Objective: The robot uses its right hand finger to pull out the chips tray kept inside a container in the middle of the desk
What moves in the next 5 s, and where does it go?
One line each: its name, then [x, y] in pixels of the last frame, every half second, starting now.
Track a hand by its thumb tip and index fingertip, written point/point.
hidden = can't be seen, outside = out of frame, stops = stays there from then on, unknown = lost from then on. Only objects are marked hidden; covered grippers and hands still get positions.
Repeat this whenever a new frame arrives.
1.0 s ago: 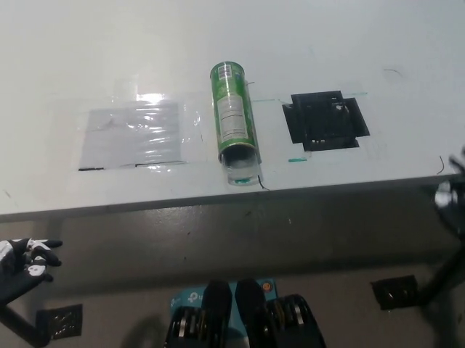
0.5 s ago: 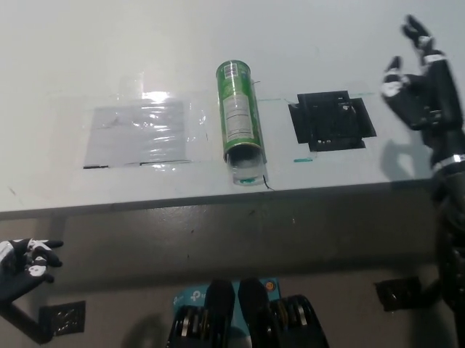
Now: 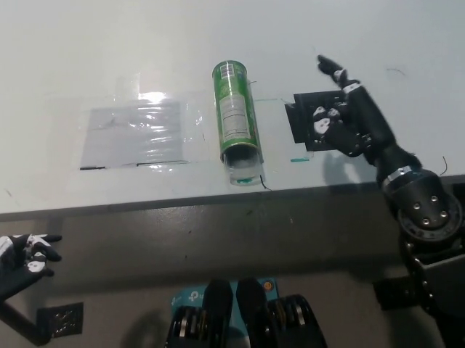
clear plastic chips tray: [238, 130] [238, 130] [238, 130] [238, 130] [238, 135] [236, 141] [236, 150] [237, 157] [239, 159] stops
left robot hand: [53, 274]/[62, 237] [39, 265]/[49, 228] [41, 262]/[52, 227] [39, 259]/[50, 223] [36, 251]/[46, 214] [36, 246]/[48, 210] [38, 245]/[49, 210] [41, 246]/[51, 210] [41, 246]/[52, 210] [43, 246]/[53, 210] [43, 253]/[55, 217]
right robot hand: [320, 107]/[318, 56] [280, 118]/[266, 88] [255, 159]/[232, 138] [255, 173]/[234, 152] [257, 190]/[239, 167] [255, 201]/[235, 177] [260, 219]/[240, 195] [275, 239]/[255, 212] [270, 245]/[248, 221] [288, 244]/[265, 224] [352, 226]/[329, 210]

